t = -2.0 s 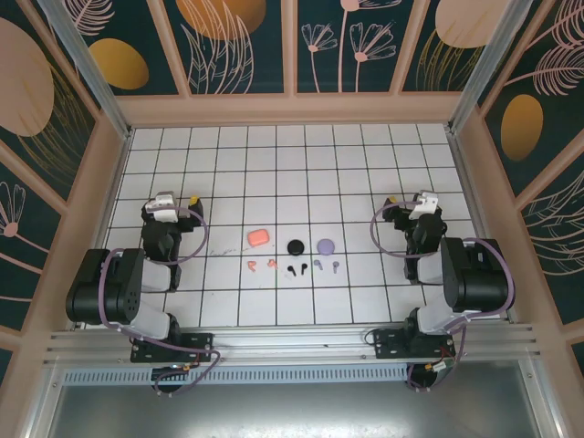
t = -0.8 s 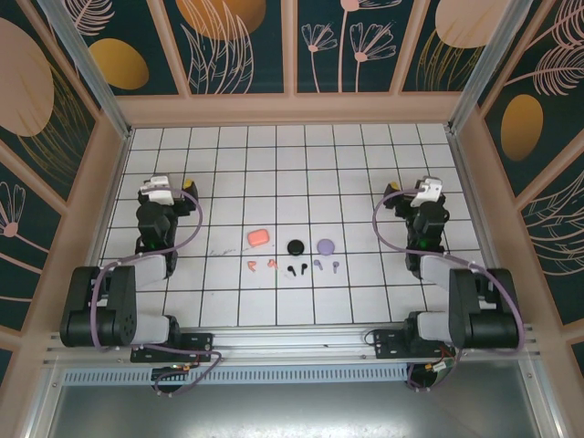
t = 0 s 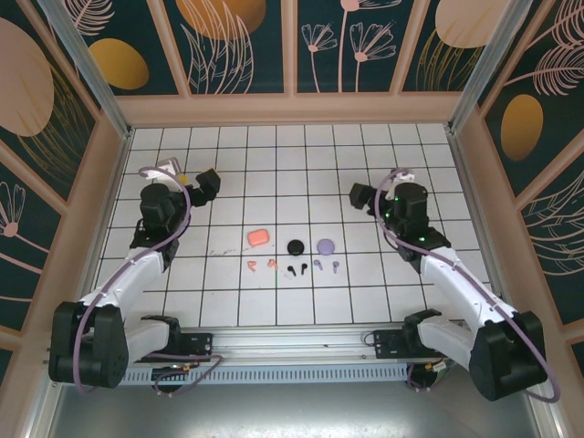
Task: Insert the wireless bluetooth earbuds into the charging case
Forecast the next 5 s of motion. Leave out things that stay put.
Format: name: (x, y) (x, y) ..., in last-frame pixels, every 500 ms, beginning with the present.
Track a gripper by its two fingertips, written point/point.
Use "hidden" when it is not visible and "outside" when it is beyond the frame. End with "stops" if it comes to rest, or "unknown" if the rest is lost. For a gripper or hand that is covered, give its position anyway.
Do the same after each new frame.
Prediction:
purple round charging case: (326, 246) (326, 246) (326, 246) (326, 246) (326, 246) hidden hidden hidden hidden hidden (327, 168)
robot's left gripper: (185, 176)/(212, 170) (213, 187)/(235, 180) (204, 196)/(229, 182) (204, 196)/(229, 182) (207, 196)/(232, 182) (211, 194)/(235, 181) (214, 194)/(238, 181) (215, 192)/(239, 180) (222, 187)/(244, 177) (264, 183)/(280, 183) (293, 184)/(306, 185)
robot's right gripper: (358, 185)/(386, 192) (336, 221)/(366, 228) (327, 232)/(357, 239) (313, 240)/(339, 243) (316, 241)/(340, 244) (317, 246)/(339, 248) (318, 245)/(339, 247) (319, 246)/(335, 247) (323, 229)/(337, 231) (329, 164)/(339, 174) (322, 157)/(328, 170)

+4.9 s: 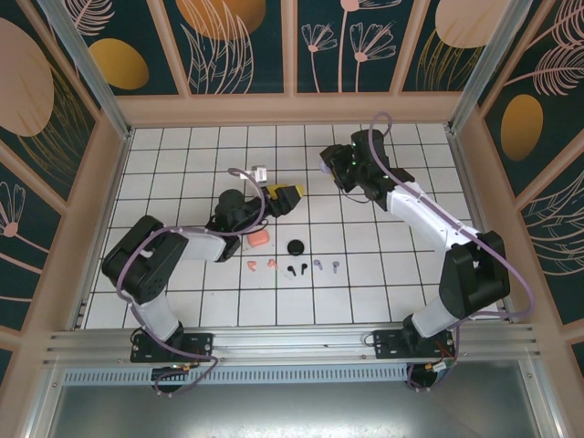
purple round charging case: (328, 167) (321, 170) (316, 171) (316, 171) (316, 171) (316, 171) (317, 172) (316, 172) (318, 174) (321, 175) (324, 175)
robot's left gripper: (288, 186)/(301, 187) (303, 173)/(313, 174) (307, 170)/(315, 171) (307, 171)/(316, 172) (306, 176)/(315, 176) (310, 170)/(317, 171) (315, 170)/(318, 170) (314, 174)/(316, 174) (318, 175)/(320, 177) stops
robot's right gripper: (324, 157)/(330, 169) (313, 162)/(319, 174) (311, 163)/(318, 175) (311, 162)/(318, 174) (311, 162)/(318, 174) (311, 161)/(317, 174) (312, 162)/(319, 175) (344, 149)/(356, 170) (338, 179)/(352, 180) (324, 179)/(335, 178) (336, 179)/(347, 180)

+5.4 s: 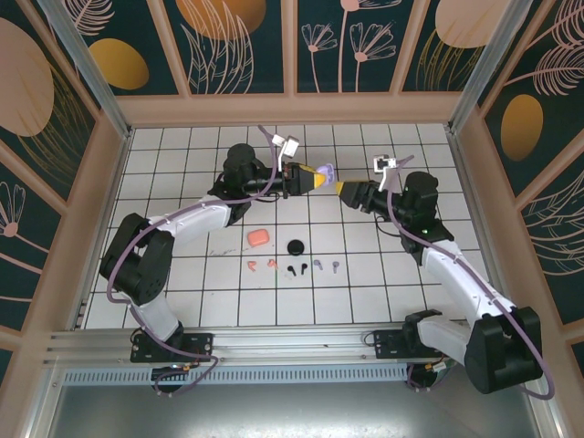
purple round charging case: (326, 174) (327, 174) (328, 174) (328, 169) (328, 164) (324, 162) (312, 166) (306, 169) stops
robot's left gripper: (323, 176)/(324, 178) (324, 177)/(325, 179) (325, 177)/(326, 179) (325, 174)/(327, 177) (291, 136)/(304, 148) (295, 162)/(303, 173) (298, 167)/(303, 177) (300, 166)/(304, 174) (301, 167)/(304, 174) stops
robot's right gripper: (336, 184)/(345, 183) (333, 179)/(339, 179) (332, 177)/(336, 177) (332, 174)/(333, 174) (342, 148)/(342, 148) (330, 161)/(330, 161) (319, 166)/(319, 166) (313, 167)/(313, 167) stops

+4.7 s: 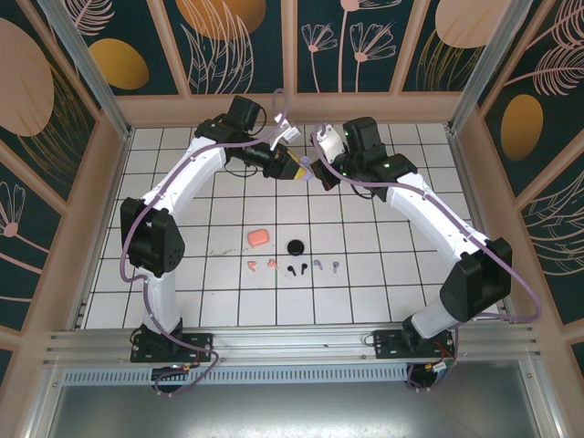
purple round charging case: (306, 168) (308, 172) (285, 159) (272, 155) (264, 157) (262, 158) (261, 157) (265, 160) (276, 169) (286, 174) (290, 166)
purple earbud: (318, 265) (318, 265) (318, 265) (318, 265) (318, 265) hidden hidden hidden hidden hidden (295, 161)
robot's left gripper: (303, 169)/(304, 172) (303, 173)/(304, 176) (285, 148)/(287, 152) (265, 161)/(269, 165) (261, 161)/(265, 165) (260, 161)/(264, 164) (260, 161)/(264, 164) (261, 161)/(265, 165) (272, 173)/(275, 177) (286, 178)/(289, 183) (290, 167)/(294, 172)
robot's right gripper: (312, 166)/(313, 166) (310, 167)/(323, 158) (326, 205)/(343, 200) (319, 251)/(332, 247) (315, 260)/(326, 255) (312, 264)/(323, 259) (313, 264)/(322, 260) (316, 261)/(321, 259) (310, 201)/(316, 199) (313, 151)/(319, 149) (300, 162)/(304, 159)

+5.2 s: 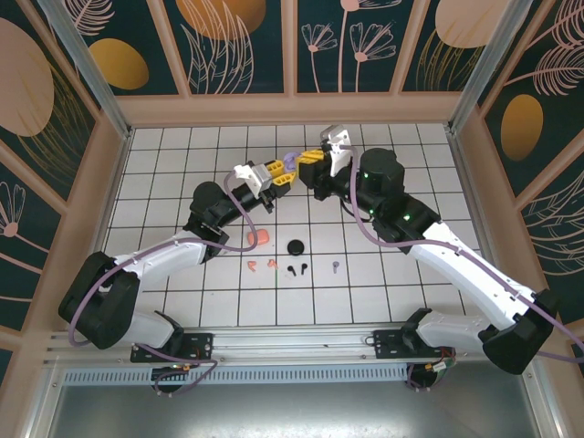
purple round charging case: (292, 163) (293, 163) (294, 163) (295, 163) hidden hidden hidden (289, 167) (285, 172) stops
purple earbud: (295, 161) (292, 161) (293, 162) (293, 162) hidden hidden hidden (287, 169) (282, 175) stops
robot's left gripper: (291, 166)/(294, 171) (293, 166)/(297, 171) (294, 166)/(297, 171) (295, 166)/(298, 172) (295, 166)/(299, 172) (293, 164)/(297, 170) (289, 167)/(293, 172) (287, 170)/(291, 175) (283, 176)/(287, 181) stops
robot's right gripper: (298, 160)/(303, 156) (293, 161)/(296, 159) (298, 157)/(301, 155) (297, 159)/(299, 157) (294, 164)/(296, 163) (280, 169)/(298, 157) (317, 145)/(344, 143) (345, 233)/(367, 239) (337, 258)/(352, 262) (332, 258)/(345, 262) (331, 262)/(342, 264)

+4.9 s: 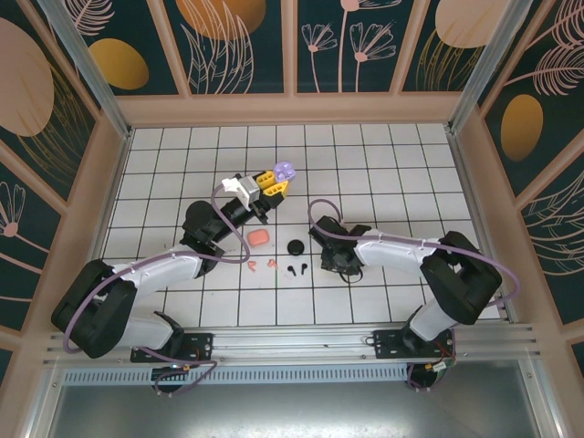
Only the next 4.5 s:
robot's right gripper: (331, 262)/(343, 265) (332, 262)/(342, 264) (333, 261)/(339, 262) (323, 222)/(328, 223) (317, 137)/(323, 138) (301, 143)/(307, 143) (293, 150)/(298, 150) (295, 156)/(301, 156) (294, 159)/(299, 159) (290, 162)/(307, 160)

